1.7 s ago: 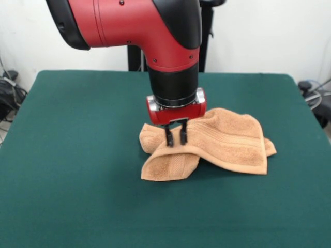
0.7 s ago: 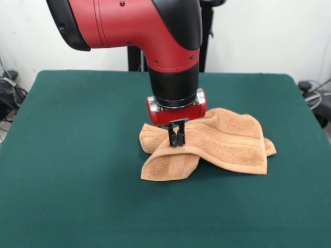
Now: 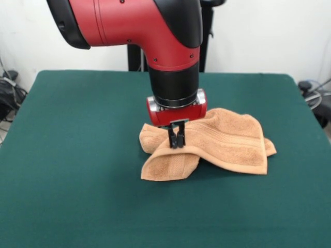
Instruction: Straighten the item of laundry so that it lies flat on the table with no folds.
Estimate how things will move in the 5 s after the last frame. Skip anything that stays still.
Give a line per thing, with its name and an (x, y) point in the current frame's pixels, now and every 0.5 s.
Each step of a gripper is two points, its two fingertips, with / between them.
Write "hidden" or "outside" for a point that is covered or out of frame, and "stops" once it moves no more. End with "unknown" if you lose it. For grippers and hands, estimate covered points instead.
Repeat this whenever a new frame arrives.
gripper: (180, 147)/(180, 147) (180, 147)/(180, 147) (181, 146)/(181, 146) (181, 146)/(181, 146) (181, 146)/(181, 146) (181, 146)/(181, 146) (181, 146)/(181, 146) (181, 146)/(181, 146) (186, 145)/(177, 147) (191, 143)/(171, 148) (192, 143)/(172, 148)

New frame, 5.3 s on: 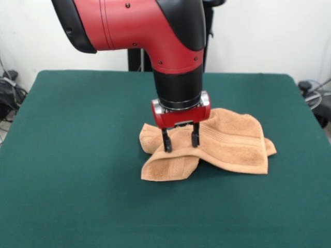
gripper: (196, 148)/(176, 153) (196, 150)/(177, 154) (197, 150)/(177, 154) (196, 150)/(177, 154) (188, 152)/(188, 152) (188, 152)/(188, 152) (183, 148)/(183, 148) (175, 139)/(175, 139) (173, 132)/(173, 132) stops

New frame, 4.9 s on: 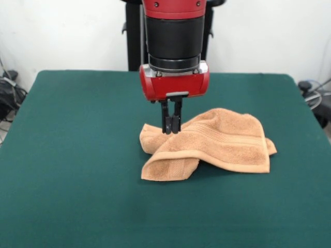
gripper: (174, 132)/(174, 132) (174, 132)/(174, 132) (175, 133)/(175, 133) (180, 137)/(180, 137) (183, 137)/(183, 137) (192, 135)/(181, 137) (197, 134)/(175, 138) (194, 134)/(173, 138) (205, 134)/(184, 138) (213, 137)/(192, 141) (213, 137)/(192, 142)

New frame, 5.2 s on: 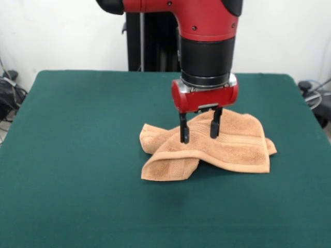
gripper: (211, 137)/(190, 142) (205, 136)/(184, 141) (202, 137)/(181, 141) (200, 135)/(179, 139) (191, 127)/(170, 131) (203, 127)/(183, 133) (214, 129)/(196, 137) (219, 121)/(202, 131) (220, 113)/(204, 125) (220, 109)/(205, 123) (221, 114)/(205, 128)

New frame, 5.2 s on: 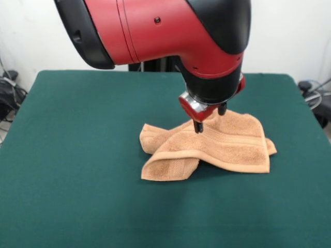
gripper: (221, 115)/(205, 128) (219, 117)/(203, 131) (219, 124)/(203, 138) (219, 130)/(202, 144) (217, 138)/(200, 151) (217, 141)/(201, 154) (217, 142)/(201, 155) (216, 144)/(200, 158) (229, 142)/(213, 156) (228, 133)/(212, 148) (228, 130)/(211, 145)

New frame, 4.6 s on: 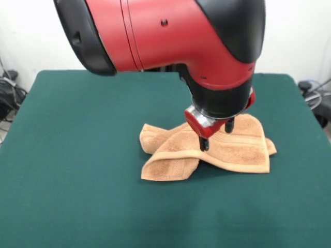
gripper: (228, 132)/(211, 146) (228, 131)/(211, 145) (231, 132)/(214, 146) (234, 131)/(218, 145) (236, 137)/(219, 150) (226, 136)/(210, 147) (217, 135)/(200, 145) (220, 131)/(202, 139) (221, 129)/(203, 137) (212, 131)/(193, 139) (211, 133)/(192, 140)

